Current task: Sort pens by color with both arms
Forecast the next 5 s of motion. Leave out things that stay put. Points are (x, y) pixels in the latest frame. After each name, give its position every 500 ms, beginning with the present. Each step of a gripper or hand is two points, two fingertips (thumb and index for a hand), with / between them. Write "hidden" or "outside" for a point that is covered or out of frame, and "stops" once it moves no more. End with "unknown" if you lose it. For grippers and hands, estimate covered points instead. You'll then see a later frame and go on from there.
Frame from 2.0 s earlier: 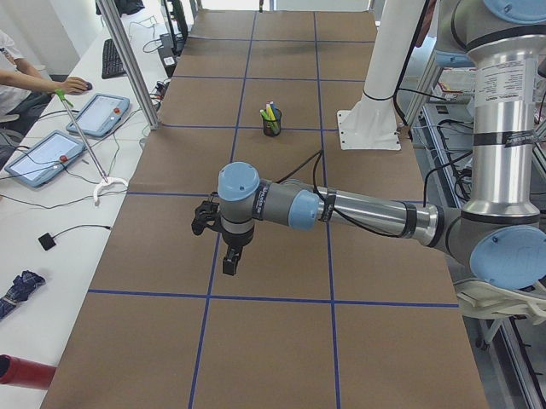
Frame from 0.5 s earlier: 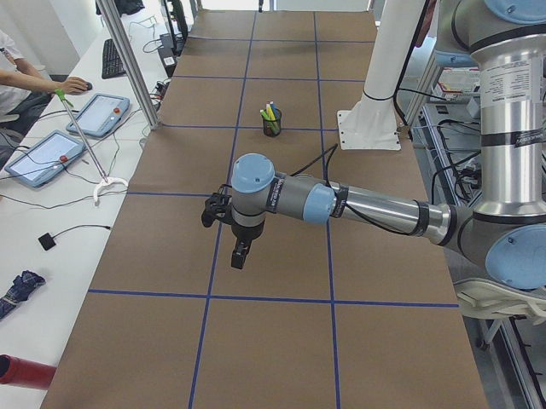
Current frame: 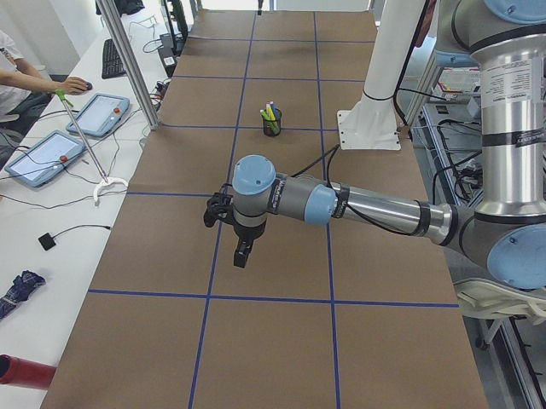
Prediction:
robot's right gripper: (260, 16)/(260, 10) (260, 30)/(262, 26) (264, 47)/(267, 44) (271, 68)/(277, 62) (278, 86)/(283, 79) (275, 98)/(279, 89) (274, 106)/(278, 98) (273, 106)/(276, 100) stops

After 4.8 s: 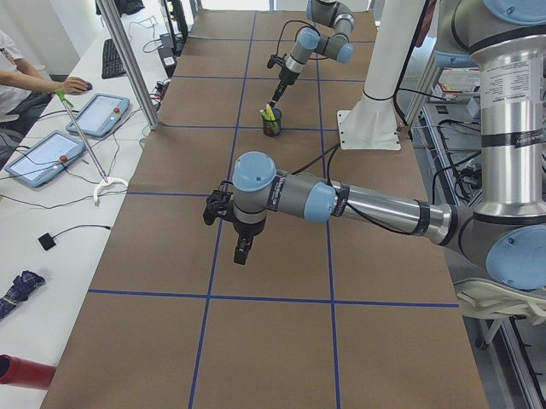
blue pen: (275, 116) (275, 116) (275, 117) (274, 115) (273, 105) (272, 95) (263, 89) (249, 86) (238, 87) (236, 91) (239, 95)
robot's right gripper: (271, 106)/(273, 102) (270, 107)/(272, 103) (270, 107)/(272, 104) (270, 106)/(271, 104) (270, 102)/(271, 101) (270, 86)/(271, 84) (261, 69)/(262, 68) (242, 72)/(243, 70) (227, 80)/(228, 78) (223, 84)/(223, 82) (226, 88)/(227, 86)

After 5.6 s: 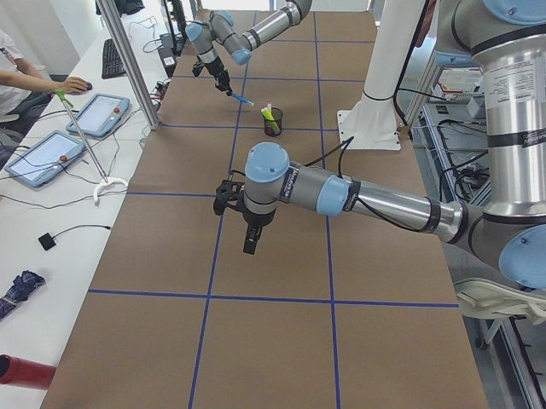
robot's left gripper: (250, 249)/(258, 222) (250, 246)/(258, 219) (250, 246)/(258, 218) (250, 246)/(258, 219) (250, 246)/(258, 219) (250, 246)/(258, 218) (248, 241)/(254, 213) (243, 233)/(248, 205) (241, 229)/(245, 202) (238, 185)/(238, 160) (249, 142)/(247, 123)
robot's right gripper: (230, 95)/(231, 93) (232, 98)/(233, 97) (232, 100)/(233, 98) (231, 99)/(232, 97) (229, 100)/(229, 98) (225, 102)/(228, 93) (221, 95)/(225, 85) (228, 79)/(233, 71) (237, 70)/(241, 63) (246, 65)/(250, 58) (249, 64)/(253, 57)

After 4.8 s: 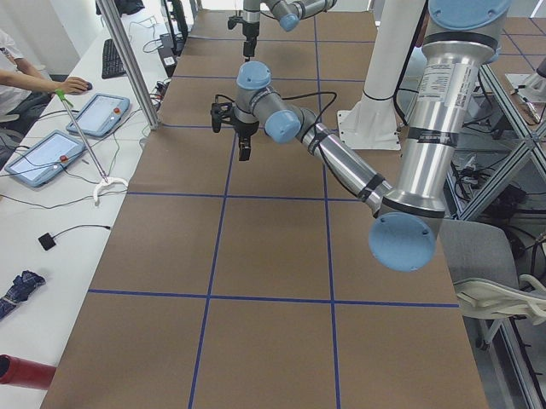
white marker with red cap: hidden hidden (271, 118) (271, 118) (271, 118) (271, 118) (271, 118) (271, 118) (273, 113) (274, 106) (274, 100)
hand on the left: (82, 92)/(89, 89) (70, 81)/(77, 81) (59, 72)/(65, 75) (51, 86)/(57, 90) (45, 98)/(50, 101) stops
robot's left gripper: (242, 161)/(241, 138) (259, 126)/(257, 109) (258, 108)/(257, 95) (260, 101)/(261, 91) (262, 101)/(263, 93) (264, 106)/(265, 99) (266, 107)/(267, 101) (267, 106)/(268, 102) (268, 105)/(268, 104) (272, 97)/(272, 95) (274, 86)/(274, 84)
robot's right gripper: (247, 64)/(252, 57) (251, 61)/(254, 55) (254, 56)/(256, 49) (255, 51)/(256, 44) stops

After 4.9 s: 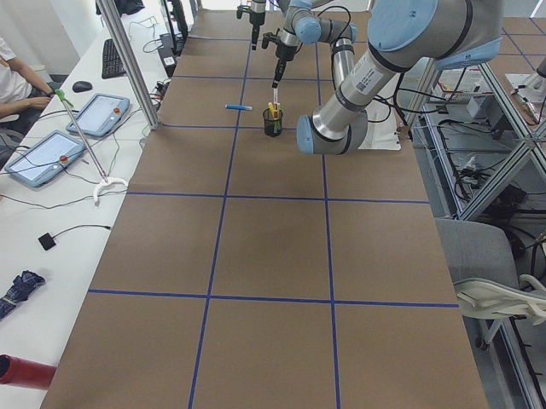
white marker with red cap: (276, 101) (265, 95) (255, 88) (250, 90) (243, 95) (236, 100) (232, 96) (230, 90) (225, 88) (216, 92) (210, 96)
robot's left gripper: (274, 88)/(274, 87) (267, 80)/(267, 77) (253, 73)/(252, 71) (245, 78)/(244, 76) (239, 84)/(236, 82) (230, 91)/(227, 89) (236, 89)/(233, 89) (236, 89)/(233, 89) (217, 72)/(213, 71) (209, 81)/(206, 78) (212, 88)/(210, 85)

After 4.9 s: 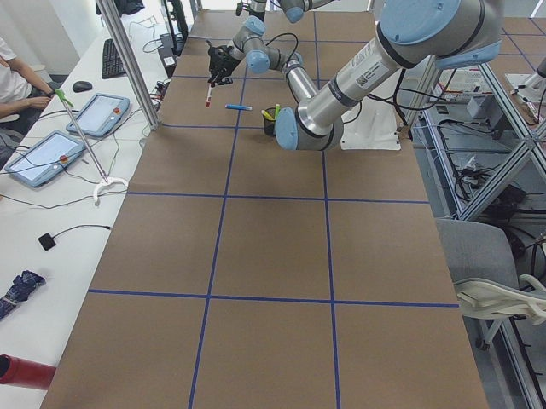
white marker with red cap: (209, 95) (212, 100) (214, 104) (217, 109) (222, 114) (227, 119) (229, 121) (229, 121) hidden hidden hidden
robot's left gripper: (212, 87)/(210, 84) (208, 94)/(207, 90) (217, 99)/(216, 96) (222, 101)/(221, 98) (225, 105)/(223, 94) (230, 97)/(228, 80) (225, 98)/(224, 82) (217, 133)/(221, 117) (215, 160)/(221, 142) stops
robot's right gripper: (251, 49)/(253, 40) (251, 50)/(253, 41) (251, 51)/(254, 42) (251, 51)/(254, 43) (251, 51)/(253, 43) (251, 51)/(253, 43) (248, 53)/(251, 45) (248, 64)/(253, 57) (262, 84)/(267, 78) (275, 98)/(279, 92) (277, 105)/(278, 101)

